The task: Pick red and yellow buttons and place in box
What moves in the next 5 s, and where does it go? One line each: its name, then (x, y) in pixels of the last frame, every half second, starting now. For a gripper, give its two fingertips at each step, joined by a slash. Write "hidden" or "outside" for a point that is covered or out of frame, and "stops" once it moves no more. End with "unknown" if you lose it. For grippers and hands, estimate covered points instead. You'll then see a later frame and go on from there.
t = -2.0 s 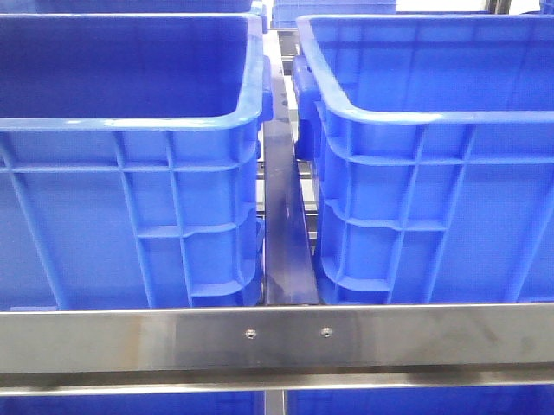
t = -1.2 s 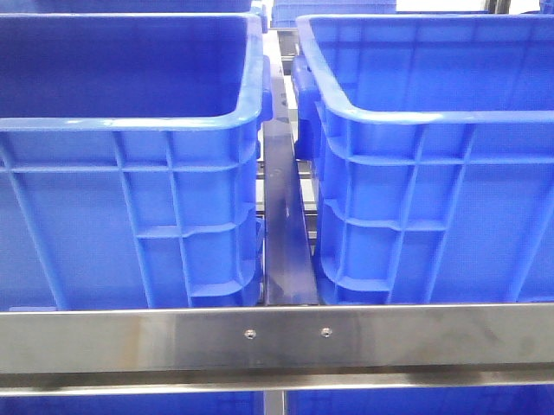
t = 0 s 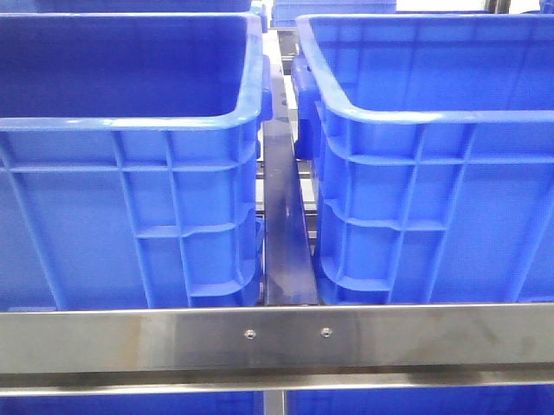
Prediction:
red push button: hidden hidden hidden hidden hidden (111, 16) (231, 3) (279, 4) stops
left gripper: outside outside (0, 163)/(26, 159) (23, 117)/(48, 116) (45, 72)/(70, 73) (104, 19)/(127, 14) (217, 13)/(237, 1) (261, 17)/(281, 3) stops

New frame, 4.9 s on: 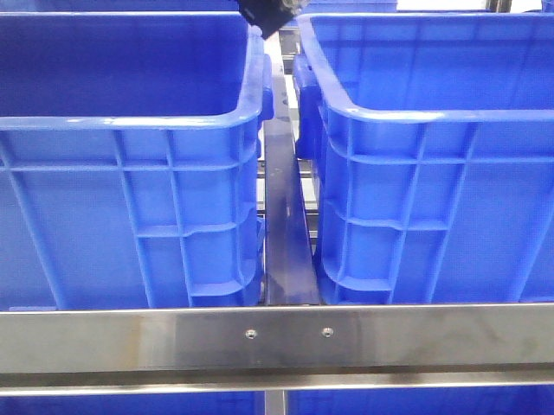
red push button: (279, 4) (279, 4) (279, 4) (279, 4) (323, 2) (452, 3) (461, 67) (438, 121) (444, 126) stops
right gripper: outside outside outside outside outside outside (443, 34)/(474, 35) (418, 98)/(448, 96) (415, 102)/(456, 95) (413, 80)/(453, 77) (492, 10)/(526, 0)

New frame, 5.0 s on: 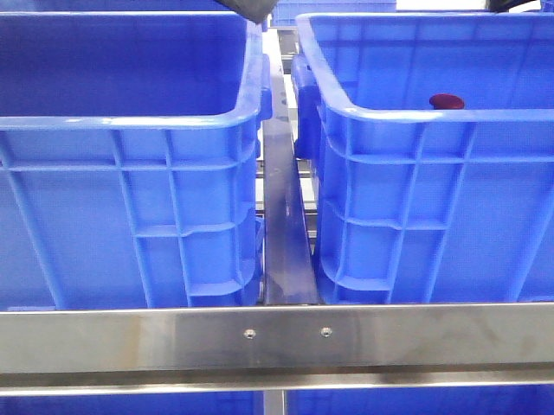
yellow push button: hidden hidden hidden hidden hidden hidden hidden (187, 13) (260, 3) (277, 5) (277, 5)
left gripper: (258, 21)/(276, 2) (258, 21)/(276, 2) outside (3, 84)/(97, 88) (36, 138)/(103, 140) (70, 165)/(113, 164) (106, 81)/(140, 75) outside (257, 17)/(289, 4) stops

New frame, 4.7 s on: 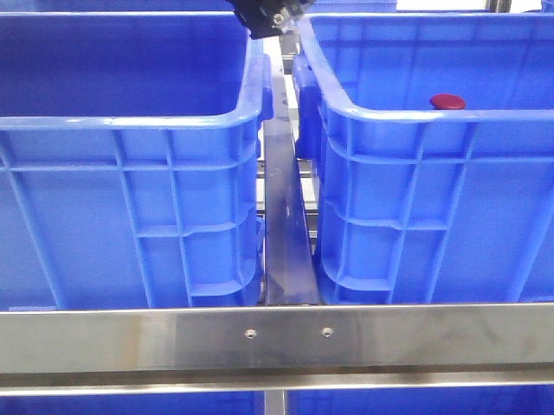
yellow push button: (277, 5) (277, 5) (277, 5) (279, 1) (439, 5) (488, 46) (500, 96) (507, 126) hidden hidden hidden
left gripper: (257, 17)/(289, 4) (257, 17)/(289, 4) (257, 17)/(289, 4) (235, 12)/(301, 1) (228, 14)/(303, 3) (228, 15)/(303, 4) (228, 15)/(303, 4) (228, 16)/(303, 4) (228, 16)/(303, 4) (235, 14)/(293, 4) (247, 10)/(277, 4)

